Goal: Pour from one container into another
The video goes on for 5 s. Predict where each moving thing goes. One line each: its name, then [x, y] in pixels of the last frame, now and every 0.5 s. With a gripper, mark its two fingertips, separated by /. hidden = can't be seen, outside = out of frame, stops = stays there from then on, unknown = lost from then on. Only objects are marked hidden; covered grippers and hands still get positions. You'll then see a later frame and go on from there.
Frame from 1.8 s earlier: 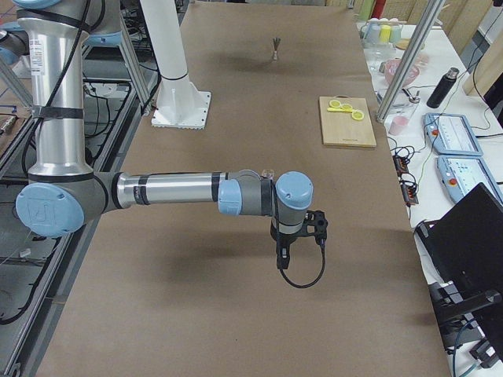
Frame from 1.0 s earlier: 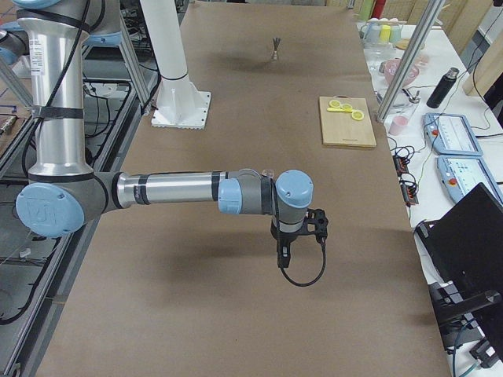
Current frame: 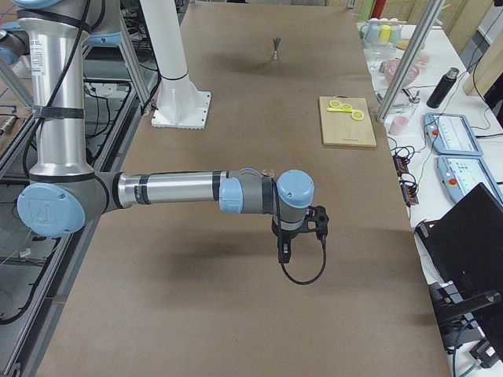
robot's left gripper: outside outside outside outside outside outside [301, 1]/[301, 6] [292, 10]/[291, 15] [289, 15]/[288, 21] [286, 21]/[285, 28] [283, 30]/[282, 36]
robot's right gripper: [281, 230]/[282, 258] [281, 230]/[284, 258] [289, 219]/[296, 245] [293, 214]/[302, 240] [296, 206]/[308, 230] [289, 194]/[306, 213] [277, 182]/[294, 199] [270, 179]/[285, 194] [270, 176]/[285, 191] [264, 172]/[279, 187] [260, 184]/[276, 197]

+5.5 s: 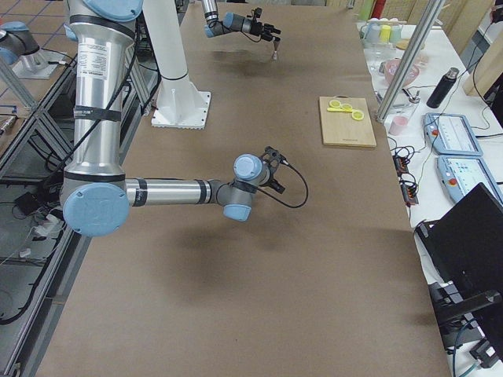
robot's left gripper: [280, 35]/[278, 42] [277, 38]/[276, 45] [276, 39]/[275, 46] [275, 40]/[274, 47] [275, 43]/[275, 50] [276, 45]/[276, 52] [277, 47]/[277, 52] stops
robot's right gripper: [263, 175]/[280, 188] [262, 170]/[278, 183] [261, 171]/[277, 183] [260, 173]/[275, 185] [263, 173]/[276, 183] [263, 175]/[275, 184] [264, 176]/[275, 184] [265, 176]/[273, 183] [266, 174]/[274, 180] [270, 172]/[280, 176] [282, 155]/[293, 158]

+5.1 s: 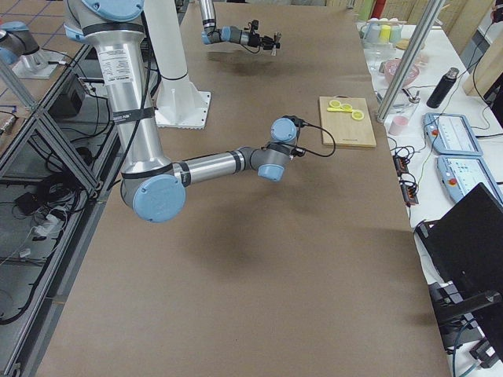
small clear glass cup: hidden hidden hidden [310, 146] [315, 141] [317, 137] [318, 134] [307, 120] [295, 105] [288, 101] [283, 102]
robot's left gripper: [279, 47]/[279, 49] [278, 40]/[278, 42] [278, 39]/[278, 41] [279, 41]/[278, 43] [278, 50]/[276, 52] [279, 53]/[277, 56] [281, 61]/[278, 63] [290, 78]/[287, 80] [293, 93]/[289, 94] [291, 104]/[287, 105] [286, 106]/[282, 107]
robot's right gripper: [284, 153]/[295, 156] [289, 148]/[300, 152] [296, 147]/[307, 150] [305, 145]/[316, 149] [310, 141]/[321, 144] [315, 136]/[326, 139] [315, 134]/[326, 138] [309, 118]/[320, 121] [290, 102]/[301, 104] [277, 103]/[287, 105] [276, 104]/[287, 107]

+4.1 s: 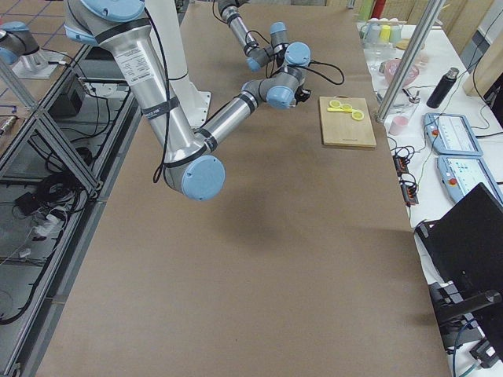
small clear glass cup: [292, 101] [287, 101] [281, 102] [277, 102] [272, 101] [273, 100] [278, 100] [281, 96] stops
robot's left gripper: [293, 97]/[289, 98] [289, 105]/[285, 106] [286, 106]/[282, 107] stops
robot's right gripper: [285, 102]/[296, 104] [276, 103]/[287, 106] [277, 104]/[287, 107] [273, 105]/[283, 108] [266, 103]/[277, 105] [267, 106]/[278, 108] [273, 104]/[284, 105] [276, 100]/[286, 102] stops

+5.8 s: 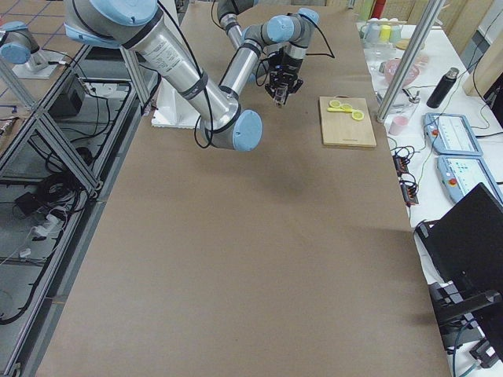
steel jigger: [281, 96] [280, 96] [279, 96] [279, 96] [278, 96] [277, 96] [277, 97] hidden hidden hidden [270, 48]
small clear glass cup: [281, 93] [281, 92] [281, 92] [281, 91] [280, 93] [278, 95] [277, 96] [279, 102] [282, 120] [285, 140] [287, 164]
robot's left gripper: [283, 106]/[279, 107] [282, 106]/[278, 107] [282, 107]/[278, 107] [281, 107]/[277, 107] [280, 107]/[275, 108] [279, 108]/[274, 108] [278, 107]/[274, 108] [278, 104]/[274, 105] [279, 96]/[275, 97] [276, 82]/[272, 83] [273, 65]/[269, 66]
robot's right gripper: [274, 99]/[284, 101] [274, 98]/[285, 100] [275, 97]/[285, 99] [275, 97]/[286, 99] [275, 98]/[286, 100] [274, 100]/[285, 102] [271, 102]/[282, 103] [271, 108]/[283, 109] [276, 122]/[288, 122] [281, 142]/[293, 144] [284, 164]/[295, 168]

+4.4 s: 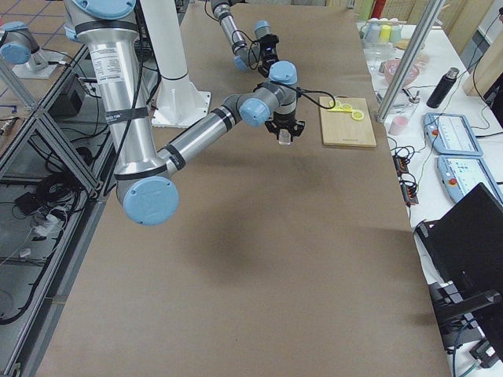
steel jigger: hidden hidden [271, 46] [277, 39] [282, 32] [284, 34] [285, 38] [287, 42] [287, 44] stops
small clear glass cup: [284, 137] [286, 160] [288, 179] [287, 191] [287, 203] [285, 208] [284, 211] [282, 215] stops
robot's left gripper: [277, 85]/[273, 86] [273, 68]/[269, 69] [274, 49]/[271, 51] [282, 39]/[280, 41] [287, 33]/[285, 36] [289, 37]/[288, 39] [290, 40]/[290, 43] [290, 45]/[290, 47] stops
robot's right gripper: [280, 139]/[292, 141] [284, 161]/[295, 164] [284, 181]/[294, 187] [285, 195]/[295, 202] [284, 202]/[293, 209] [280, 207]/[290, 213] [278, 210]/[287, 216] [275, 210]/[288, 219] [270, 208]/[288, 219] [263, 211]/[281, 223] [258, 217]/[276, 230]

